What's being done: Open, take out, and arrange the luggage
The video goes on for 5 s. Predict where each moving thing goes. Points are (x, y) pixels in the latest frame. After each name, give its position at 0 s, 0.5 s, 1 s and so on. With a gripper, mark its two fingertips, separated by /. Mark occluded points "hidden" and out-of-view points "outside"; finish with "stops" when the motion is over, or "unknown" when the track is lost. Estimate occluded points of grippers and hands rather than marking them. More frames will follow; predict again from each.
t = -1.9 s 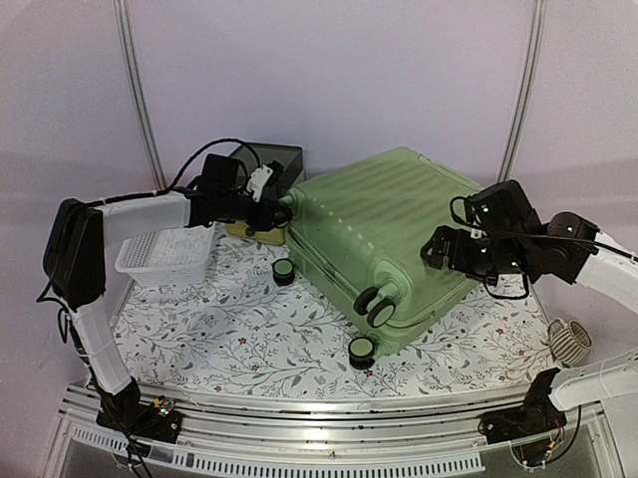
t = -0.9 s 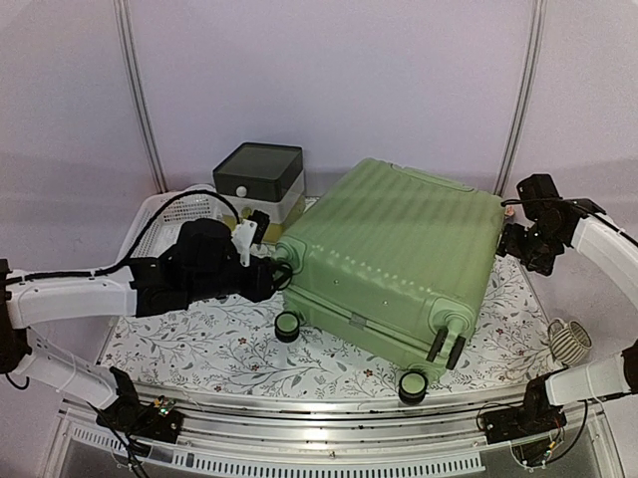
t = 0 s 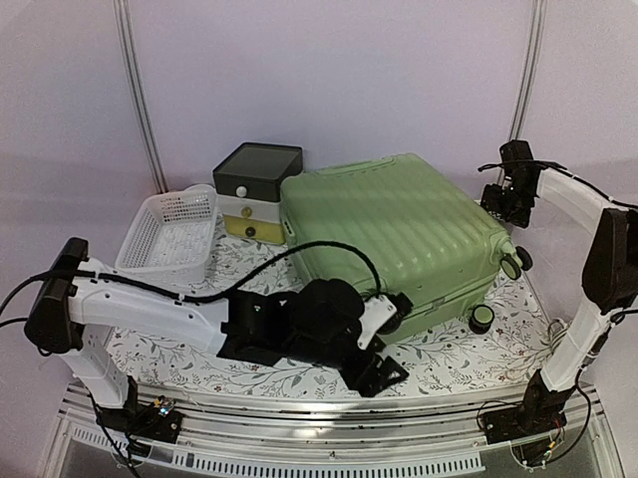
green hard-shell suitcase: (396, 249) (385, 252) (382, 253) (382, 253) (382, 253) (382, 253) (383, 252) (389, 250) stops
robot's left gripper: (385, 348)/(407, 377) (392, 336)/(413, 384) (299, 256)/(329, 280) (238, 210)/(269, 213) (227, 197)/(256, 195) (247, 184)/(270, 182) (259, 183)/(279, 182) (255, 183)/(274, 183) (260, 183)/(280, 183) (278, 184)/(297, 184) (291, 196)/(308, 195)
robot's right gripper: (481, 209)/(509, 220) (492, 190)/(524, 203) (487, 179)/(520, 196) (476, 226)/(509, 245) (468, 251)/(498, 272) (462, 276)/(487, 298) (475, 270)/(501, 291) (516, 242)/(537, 266) (516, 228)/(540, 255) (497, 217)/(520, 243) (478, 227)/(501, 252)

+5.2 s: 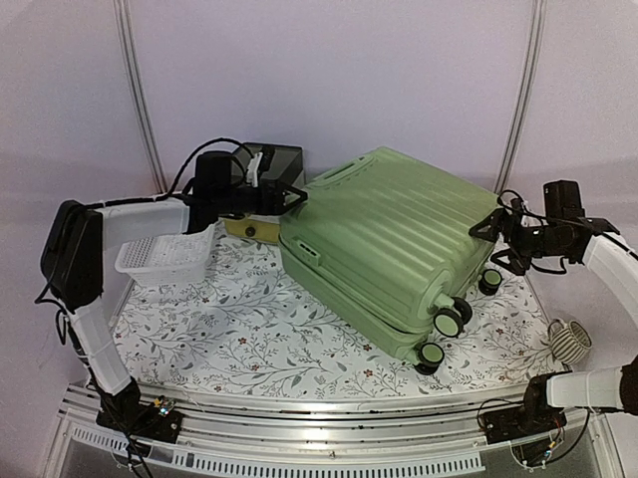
green hard-shell suitcase: (391, 249) (402, 251) (413, 254) (423, 256) stops
robot's left gripper: (291, 198)/(308, 198) (300, 222)/(319, 224) (337, 265)/(354, 275) (314, 236)/(337, 249) (313, 264)/(341, 288) (315, 286)/(344, 314) (315, 283)/(345, 310) (315, 284)/(345, 310) (318, 291)/(348, 317) (322, 291)/(353, 315) (320, 271)/(353, 294)
robot's right gripper: (470, 232)/(491, 258) (472, 219)/(493, 245) (471, 196)/(497, 217) (492, 190)/(522, 209) (510, 218)/(541, 236) (520, 240)/(552, 258) (526, 248)/(554, 277) (515, 262)/(536, 297) (515, 255)/(530, 293) (511, 246)/(525, 284) (508, 229)/(520, 264)

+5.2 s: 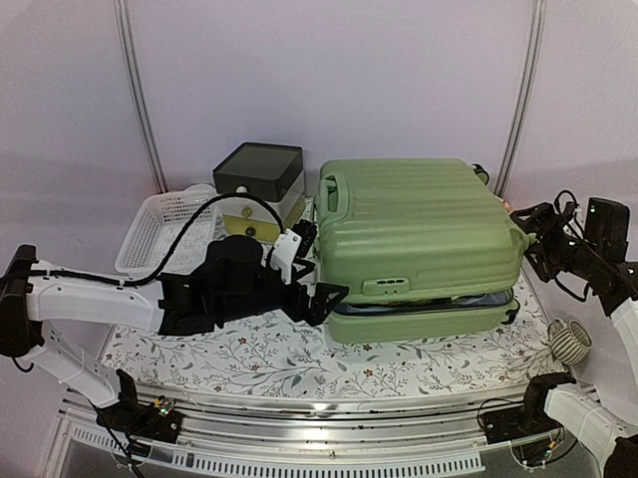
green hard-shell suitcase: (419, 251) (417, 249) (417, 248) (417, 247) (417, 247) (417, 246) (419, 244) (418, 240) (416, 228) (415, 224) (415, 222)
robot's left gripper: (314, 266)/(347, 290) (318, 283)/(354, 316) (330, 255)/(367, 291) (358, 249)/(388, 285) (372, 245)/(392, 279) (375, 221)/(395, 253) (395, 202)/(413, 239) (387, 170)/(410, 211) (366, 133)/(398, 171) (359, 127)/(391, 164) (359, 126)/(391, 163)
robot's right gripper: (511, 214)/(523, 249) (511, 196)/(522, 231) (512, 188)/(523, 223) (512, 182)/(523, 217) (512, 179)/(523, 214) (513, 169)/(524, 204) (515, 169)/(533, 189) (502, 187)/(522, 187) (451, 231)/(466, 211) (424, 230)/(438, 217) (414, 180)/(415, 180)

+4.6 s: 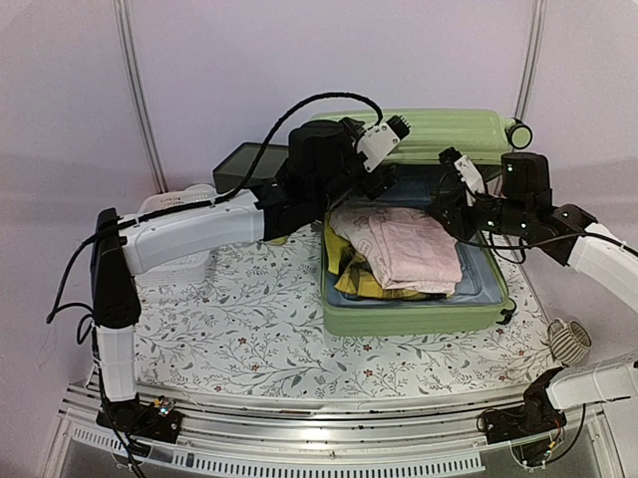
green hard-shell suitcase: (415, 223) (414, 221) (412, 213) (412, 206) (412, 203) (410, 201) stops
robot's left gripper: (359, 127)/(391, 164) (354, 125)/(387, 160) (337, 126)/(376, 161) (293, 166)/(335, 193) (276, 203)/(315, 221) (278, 205)/(310, 213) (279, 205)/(311, 213) (267, 212)/(301, 220) (255, 223)/(291, 230) (259, 242)/(290, 250) (296, 278)/(325, 288)
robot's right gripper: (425, 209)/(431, 204) (410, 175)/(411, 174) (395, 149)/(396, 149) (394, 129)/(395, 128) (399, 117)/(400, 116) (400, 98)/(400, 97) (407, 82)/(408, 82) (411, 103)/(413, 102) (413, 149)/(442, 134) (435, 219)/(467, 217) (438, 265)/(466, 264)

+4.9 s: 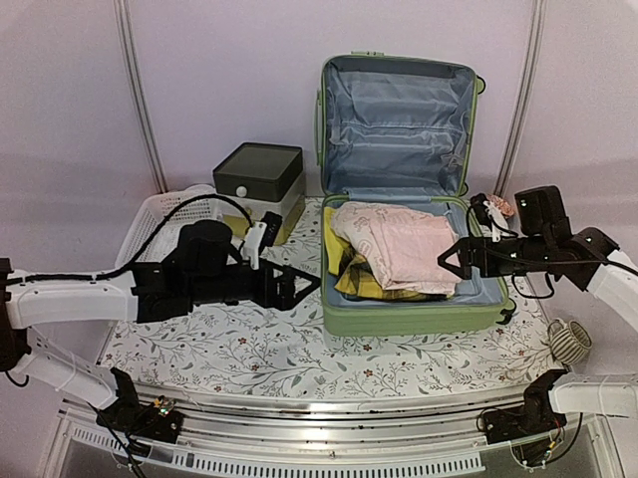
robot's left gripper: (290, 273)/(319, 282) (309, 298)/(338, 305) (314, 311)/(342, 316) (321, 320)/(345, 323) (324, 321)/(347, 324) (329, 319)/(351, 322) (335, 311)/(357, 314) (334, 307)/(359, 312) (307, 281)/(337, 285) (245, 266)/(279, 267) (169, 252)/(203, 243)
robot's right gripper: (439, 261)/(467, 260) (421, 306)/(448, 300) (413, 326)/(442, 319) (408, 345)/(437, 342) (410, 332)/(434, 331) (417, 320)/(441, 321) (420, 313)/(443, 314) (416, 311)/(445, 312) (417, 288)/(450, 289) (409, 257)/(441, 258) (404, 255)/(436, 251)

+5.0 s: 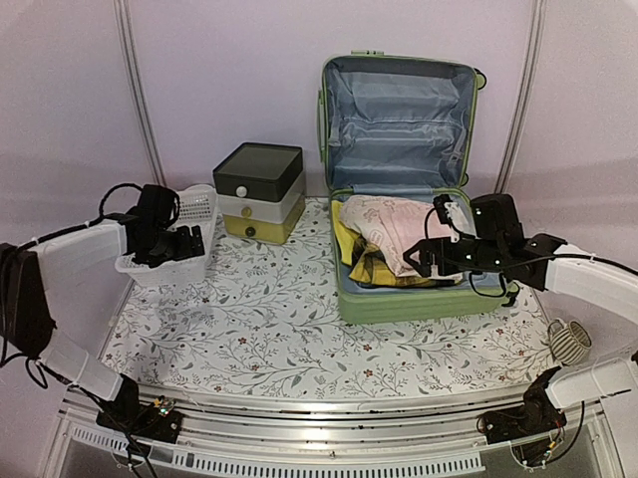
white plastic basket: (170, 239) (170, 239) (169, 244) (175, 267) (211, 300) (269, 334) (276, 339) stops
robot's left gripper: (168, 255)/(203, 246) (172, 242)/(200, 233) (179, 267)/(193, 259) (193, 297)/(205, 291) (255, 340)/(272, 337) (312, 370)/(336, 373) (303, 344)/(336, 351) (202, 290)/(240, 280) (182, 310)/(214, 293) (201, 306)/(230, 292) (213, 307)/(240, 295)

